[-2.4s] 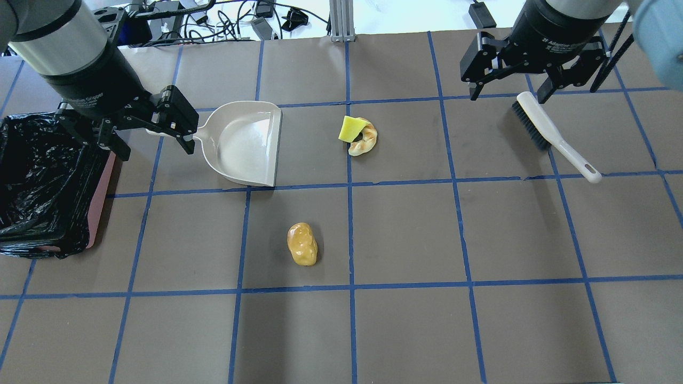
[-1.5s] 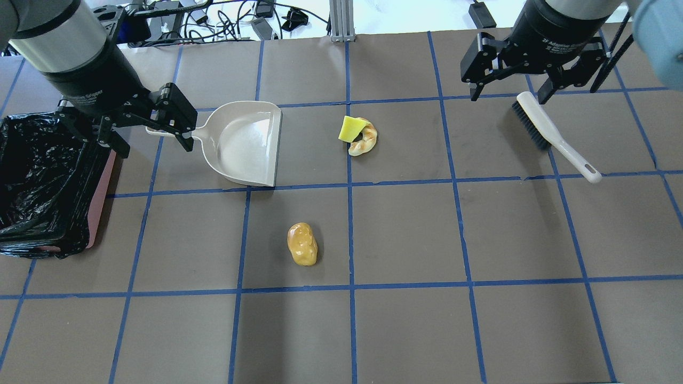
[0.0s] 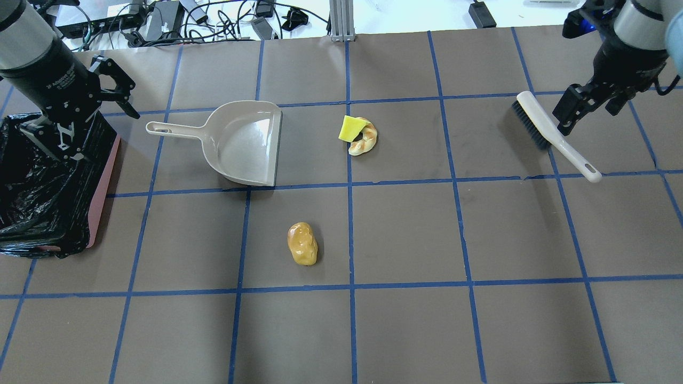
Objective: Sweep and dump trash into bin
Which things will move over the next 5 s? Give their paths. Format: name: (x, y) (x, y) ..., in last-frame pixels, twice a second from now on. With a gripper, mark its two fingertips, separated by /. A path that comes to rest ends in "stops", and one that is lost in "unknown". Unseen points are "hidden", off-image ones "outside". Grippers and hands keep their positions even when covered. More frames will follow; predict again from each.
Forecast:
beige dustpan: (235, 141) (235, 141) (235, 141) (235, 141) (235, 141) (236, 141) (242, 130) (262, 118) (271, 122) (279, 126) (281, 126)
white hand brush with black bristles: (550, 132) (550, 132) (550, 132) (550, 132) (550, 129) (551, 124) (531, 110) (489, 110) (444, 128) (399, 146) (364, 148)
curved croissant piece: (364, 139) (364, 139) (364, 139) (364, 139) (364, 139) (364, 139) (364, 139) (364, 139) (364, 139) (364, 139) (349, 137)
robot's left gripper: (93, 163)/(126, 121) (112, 144)/(129, 106) (146, 138)/(156, 104) (160, 140)/(167, 108) (166, 143)/(171, 111) (170, 140)/(174, 119) (174, 127)/(176, 115) (199, 105)/(201, 92) (211, 109)/(214, 97) (215, 113)/(219, 101) (218, 113)/(221, 101)
robot's right gripper: (565, 135)/(604, 115) (578, 152)/(609, 135) (572, 174)/(601, 160) (576, 175)/(595, 166) (582, 172)/(590, 167) (587, 162)/(597, 157) (569, 147)/(580, 142) (508, 152)/(521, 147) (457, 164)/(471, 161) (398, 182)/(410, 181) (359, 188)/(370, 190)

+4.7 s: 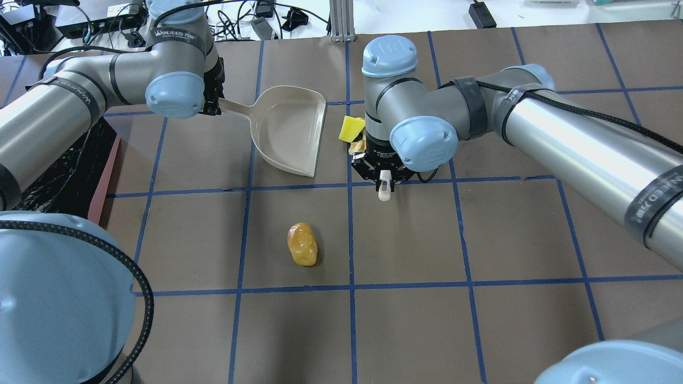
beige dustpan: (281, 127) (282, 126) (282, 125) (282, 125) (270, 132) (253, 141) (241, 181) (242, 221) (244, 230) stops
white hand brush with black bristles: (383, 150) (348, 147) (303, 143) (296, 141) (326, 153) (369, 173) (395, 228) (365, 270) (350, 277) (339, 276) (313, 276)
yellow and green sponge: (351, 129) (324, 122) (275, 109) (273, 108) (263, 115) (247, 125) (236, 164) (237, 203) (238, 212) stops
curved croissant piece: (363, 139) (343, 137) hidden hidden hidden (270, 139) (263, 174) (266, 211) (268, 220) (269, 221) hidden
robot's left gripper: (217, 113)/(220, 101) (218, 112)/(221, 100) (218, 112)/(221, 100) (218, 112)/(221, 100) (221, 112)/(224, 100) (190, 119)/(194, 107) (170, 164)/(174, 152) (168, 210)/(173, 196) (173, 222)/(177, 208) stops
robot's right gripper: (380, 188)/(392, 189) (343, 183)/(354, 185) (293, 180)/(305, 181) (285, 179)/(297, 180) (314, 177)/(327, 178) (371, 211)/(386, 211) (393, 272)/(409, 274) (354, 319)/(368, 324) (344, 320)/(358, 325) (323, 322)/(337, 327) (297, 322)/(310, 327)

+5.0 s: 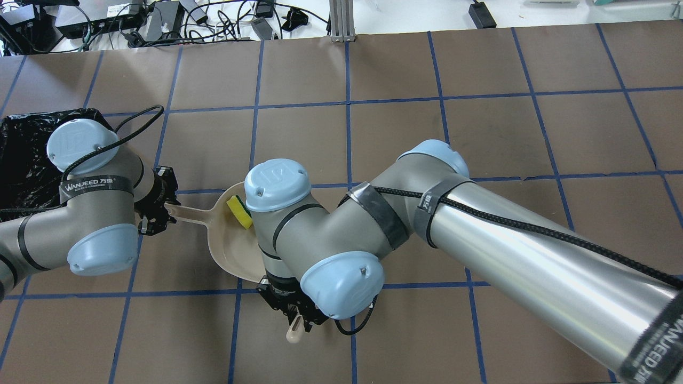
beige dustpan: (245, 230) (245, 229) (245, 227) (245, 227) (246, 223) (240, 184) (177, 155) (115, 129) (59, 129) (14, 125) (4, 130)
white hand brush with black bristles: (314, 276) (292, 261) (274, 244) (280, 241) (325, 224) (420, 153) (494, 142) (562, 133) (562, 143) (554, 145) (554, 144)
yellow and green sponge: (240, 211) (238, 210) hidden (233, 213) (235, 208) (228, 169) (166, 143) (105, 120) (52, 121) (6, 113) (1, 116)
curved croissant piece: hidden hidden hidden (242, 240) (243, 233) (239, 197) (180, 169) (122, 144) (66, 144) (17, 137) (7, 138)
golden bread roll: hidden hidden hidden hidden (261, 248) (257, 211) (196, 183) (135, 158) (80, 160) (24, 155) (11, 161)
robot's left gripper: (174, 221)/(178, 207) (174, 220)/(178, 206) (173, 217)/(177, 203) (174, 217)/(178, 203) (177, 216)/(181, 202) (163, 178)/(168, 164) (107, 146)/(110, 130) (26, 140)/(28, 123) outside outside outside
robot's right gripper: (298, 322)/(311, 327) (272, 307)/(284, 310) (260, 290)/(273, 291) (272, 291)/(285, 291) (313, 280)/(327, 279) (410, 201)/(425, 200) (532, 165)/(546, 163) (576, 180)/(589, 180) (574, 190)/(586, 190) (566, 190)/(578, 189) (565, 190)/(577, 189)

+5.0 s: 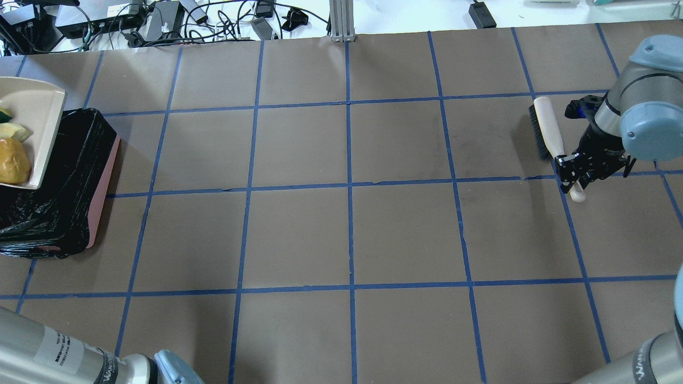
beige dustpan: (4, 130) (5, 129) (6, 121) (6, 108) (5, 95) (7, 90) (14, 86) (53, 85) (122, 90) (201, 110) (232, 120)
yellow and green sponge: (1, 116) (3, 116) (4, 115) (6, 118) (8, 120) (79, 137) stops
curved croissant piece: (7, 138) (8, 138) (11, 141) (27, 153) (54, 171) (66, 179) stops
robot's left gripper: outside outside outside outside outside outside outside outside (46, 56)/(53, 41) (127, 100)/(131, 87) (165, 117)/(167, 104)
robot's right gripper: (565, 190)/(577, 189) (562, 183)/(588, 181) (585, 134)/(628, 129) (618, 70)/(678, 61) (525, 79)/(593, 75) (474, 105)/(538, 100) (469, 101)/(533, 96) (471, 95)/(536, 90) stops

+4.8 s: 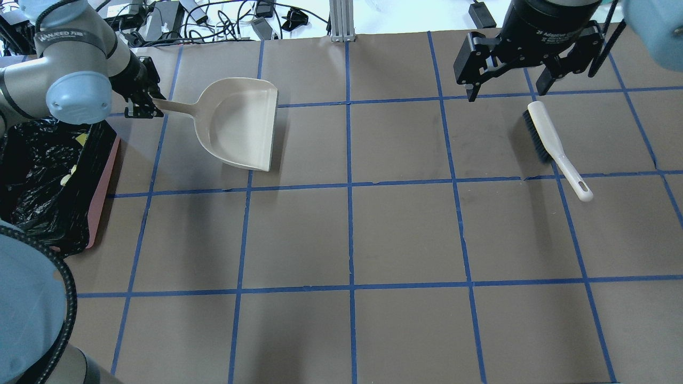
beige dustpan: (231, 121) (235, 120) (235, 121) (236, 128) (238, 132) (239, 134) (238, 137) stops
robot's left gripper: (160, 115)/(162, 102) (170, 117)/(171, 104) (170, 121)/(171, 109) (170, 129)/(172, 117) (172, 130)/(174, 119) (174, 131)/(176, 119) (172, 132)/(175, 121) (169, 131)/(175, 108) (173, 104)/(190, 81) (203, 90)/(237, 68) (183, 111)/(227, 97)

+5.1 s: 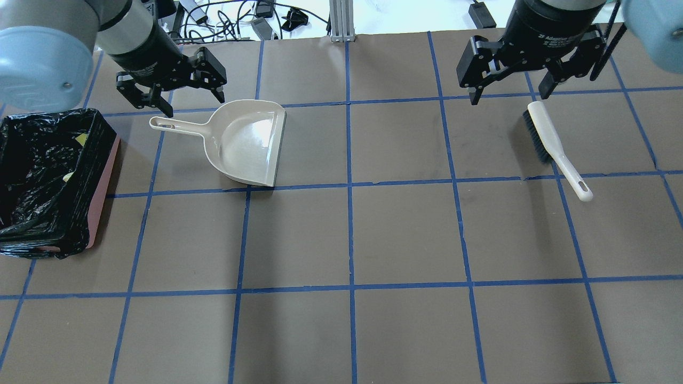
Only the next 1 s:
robot's left gripper: (174, 114)/(221, 100) (138, 116)/(194, 108) (135, 120)/(191, 112)

